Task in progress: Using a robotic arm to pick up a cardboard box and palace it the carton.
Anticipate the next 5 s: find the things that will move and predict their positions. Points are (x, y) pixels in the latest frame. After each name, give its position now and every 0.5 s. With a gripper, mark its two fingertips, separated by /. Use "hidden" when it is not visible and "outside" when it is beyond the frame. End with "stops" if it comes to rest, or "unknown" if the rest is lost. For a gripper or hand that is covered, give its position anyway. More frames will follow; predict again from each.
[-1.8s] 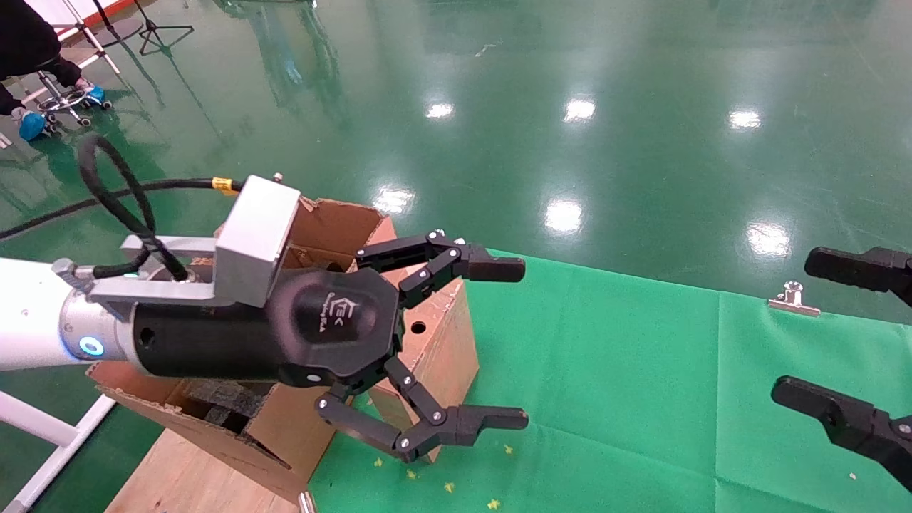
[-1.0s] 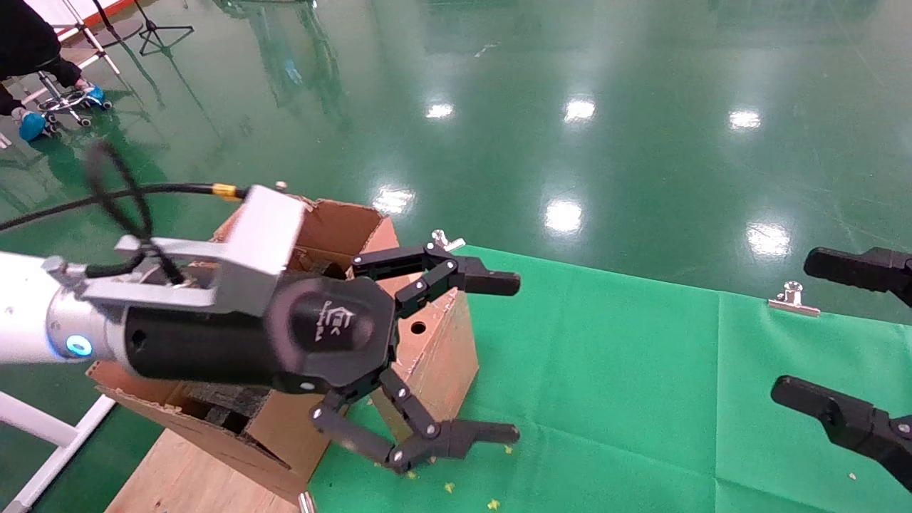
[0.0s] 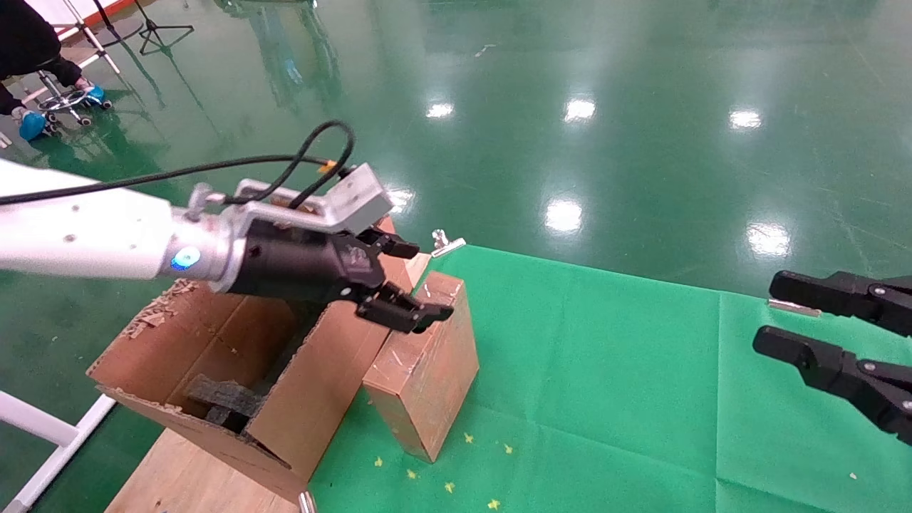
small brown cardboard box: (423, 366) (423, 366) (423, 366) (423, 366) (421, 366) (420, 365) (368, 342) (283, 305) (215, 281) (219, 311) (229, 330)
robot's left gripper: (454, 314)/(434, 257) (457, 313)/(429, 268) (453, 340)/(425, 295) (450, 352)/(423, 306) (451, 349)/(426, 308) (449, 336)/(434, 310) (429, 227)/(418, 213) (284, 163)/(273, 150) (226, 239)/(215, 230) (225, 278)/(214, 270) (236, 308)/(227, 301)

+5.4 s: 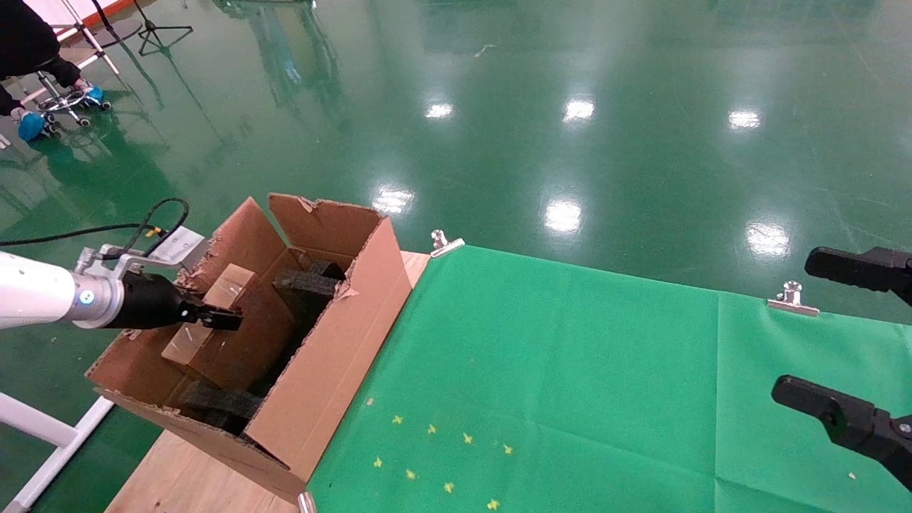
small brown cardboard box: (231, 332) (246, 346) (262, 359) (271, 368) stops
robot's left gripper: (238, 311)/(227, 304) (242, 311)/(222, 298) (288, 271)/(261, 248) (309, 252)/(281, 221) (344, 243)/(319, 206) (397, 248)/(376, 198) (452, 285)/(438, 213) (502, 380)/(500, 265) (513, 427)/(517, 290) (511, 415)/(513, 283) (510, 411)/(512, 281)

